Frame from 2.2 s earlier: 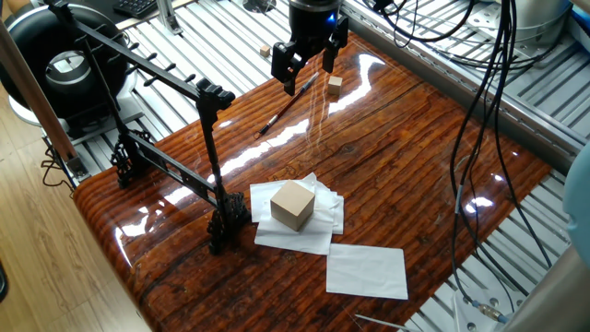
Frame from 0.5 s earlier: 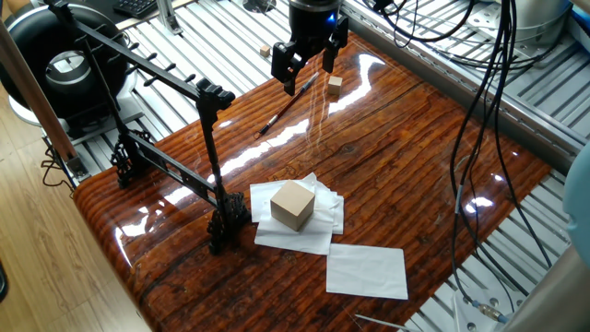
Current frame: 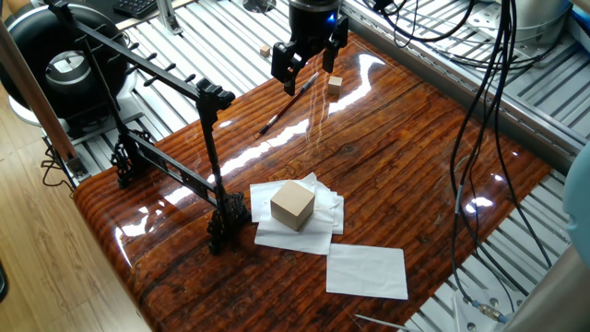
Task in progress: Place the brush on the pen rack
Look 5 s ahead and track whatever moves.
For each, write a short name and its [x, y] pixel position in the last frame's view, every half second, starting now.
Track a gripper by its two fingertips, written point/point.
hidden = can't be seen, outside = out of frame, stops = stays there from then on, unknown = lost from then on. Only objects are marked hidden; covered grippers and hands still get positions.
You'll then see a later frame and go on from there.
gripper: [291, 93]/[326, 73] [291, 93]/[326, 73] [308, 87]/[309, 87] [308, 83]/[308, 83] [311, 79]/[311, 79] [315, 55]/[315, 55] [306, 47]/[306, 47] [316, 55]/[315, 54] [320, 58]/[319, 58] [317, 57]/[316, 57] [312, 57]/[312, 56]

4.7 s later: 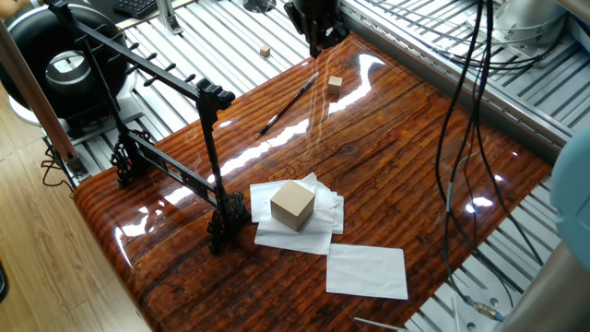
gripper: [316, 56]/[315, 56] [312, 56]/[311, 56] [313, 53]/[312, 53] [308, 60]/[308, 60] [311, 74]/[311, 74] [308, 77]/[308, 76] [309, 75]/[308, 75] [308, 69]/[308, 69] [308, 70]/[308, 69] [312, 75]/[312, 74] [313, 78]/[313, 78]

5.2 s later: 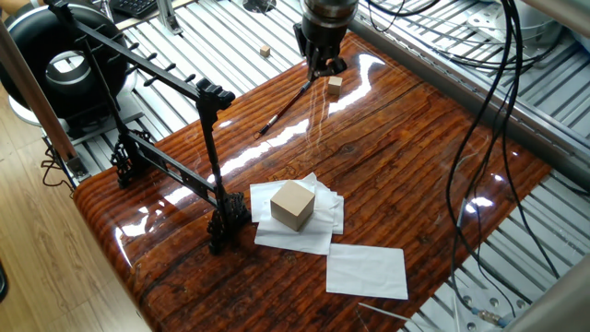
gripper: [313, 80]/[313, 79] [309, 80]/[309, 80] [297, 69]/[297, 69] [288, 68]/[288, 67] [286, 73]/[285, 72] [287, 72]/[287, 72] [287, 72]/[287, 72] [296, 70]/[296, 70] [299, 70]/[298, 70] [290, 73]/[289, 73] [289, 80]/[284, 77]

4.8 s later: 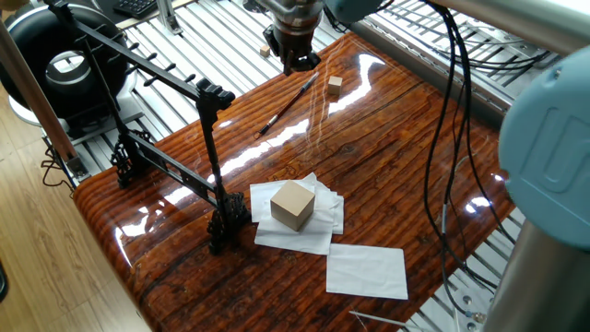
gripper: [290, 75]/[287, 73] [288, 83]/[282, 79] [284, 93]/[276, 87] [283, 99]/[274, 92] [286, 106]/[275, 98] [284, 111]/[274, 102] [282, 112]/[272, 104] [285, 115]/[275, 106] [287, 117]/[277, 109] [284, 115]/[281, 113] [284, 107]/[283, 106]

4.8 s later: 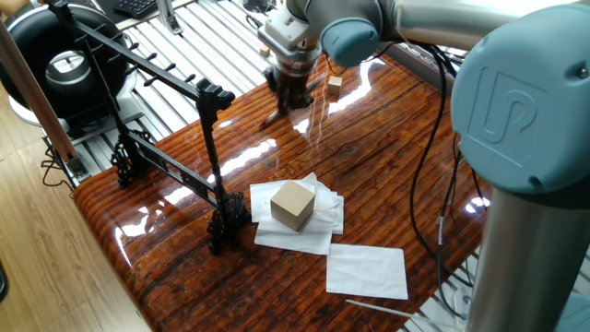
calligraphy brush: [291, 102] [280, 94] [268, 86] [258, 80] [250, 85] [244, 87] [241, 90] [249, 102] [256, 110] [261, 109] [265, 108]
gripper: [283, 111]/[283, 110] [279, 99]/[279, 98] [264, 89]/[264, 89] [249, 85]/[248, 85] [239, 86]/[239, 86] [230, 88]/[230, 88] [224, 89]/[223, 89] [226, 92]/[226, 92] [233, 109]/[233, 108] [235, 110]/[235, 110] [243, 108]/[243, 108]

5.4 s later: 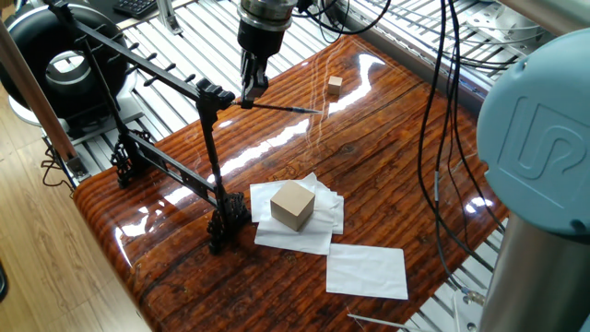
calligraphy brush: [266, 106] [255, 101] [244, 97] [240, 98] [238, 98] [236, 93] [231, 76] [230, 68] [228, 64] [223, 63] [220, 61]
gripper: [246, 107]/[246, 107] [235, 100]/[235, 99] [224, 95]/[224, 95] [218, 95]/[218, 95] [216, 97]/[216, 96] [217, 87]/[217, 87] [214, 73]/[214, 72] [212, 62]/[212, 62] [210, 62]/[210, 61] [203, 58]/[203, 58] [198, 57]/[198, 56]

